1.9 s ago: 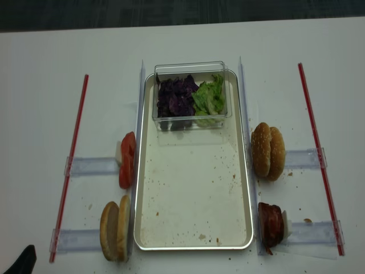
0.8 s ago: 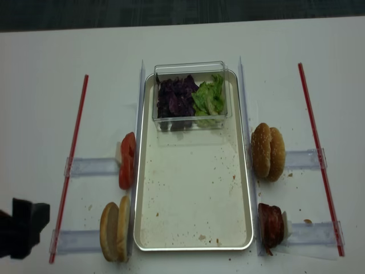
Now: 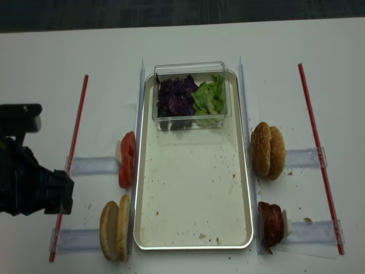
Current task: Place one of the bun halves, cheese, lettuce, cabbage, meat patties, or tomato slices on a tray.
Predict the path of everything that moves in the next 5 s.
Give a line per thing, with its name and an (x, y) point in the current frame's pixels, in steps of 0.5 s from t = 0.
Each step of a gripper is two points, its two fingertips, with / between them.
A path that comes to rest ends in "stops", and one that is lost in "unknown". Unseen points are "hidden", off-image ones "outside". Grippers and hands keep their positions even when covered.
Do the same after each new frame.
black robot gripper: (69, 212)/(58, 209) (76, 210)/(64, 208) (86, 214)/(72, 212) (110, 234)/(96, 233) (131, 258)/(116, 258) (139, 259)/(123, 259) (145, 241)/(125, 239) (143, 240)/(121, 238) (141, 235)/(118, 233) (135, 233)/(119, 232) (127, 230)/(116, 231)

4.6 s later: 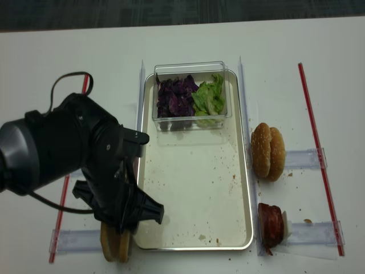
plain bun half: (124, 229) (120, 229) (119, 229) (121, 217) (131, 192) (140, 182) (171, 187) (180, 186) (189, 186) (189, 182) (188, 180)
black robot gripper: (133, 233)/(119, 232) (126, 230)/(115, 230) (124, 229)/(115, 230) (127, 215)/(117, 216) (134, 189)/(124, 190) (142, 181)/(132, 182) (171, 186)/(161, 185) (179, 184)/(170, 184) (187, 182)/(179, 184) (187, 178)/(179, 180) (185, 176)/(178, 177)

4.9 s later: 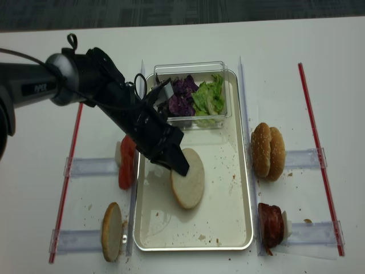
plain bun half: (188, 179) (188, 184) stops
black robot gripper: (185, 175)/(178, 176) (184, 181)/(177, 181) (183, 183)/(176, 184) (184, 181)/(177, 181) (187, 176)/(177, 178) (185, 175)/(170, 174) (182, 167)/(165, 164) (186, 132)/(168, 127) (173, 128)/(156, 118) (163, 126)/(144, 112) (144, 117)/(122, 103)

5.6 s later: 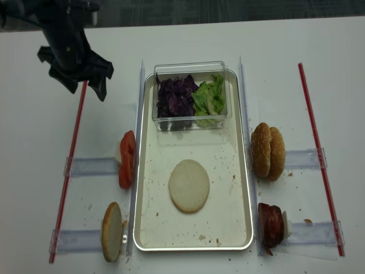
black robot gripper: (103, 101)/(74, 93) (90, 99)/(61, 94) (76, 117)/(52, 113) (61, 135)/(43, 132) (48, 172)/(33, 168) (46, 226)/(33, 227) (44, 242)/(35, 243) (39, 249)/(35, 249) (29, 246)/(25, 246) stops

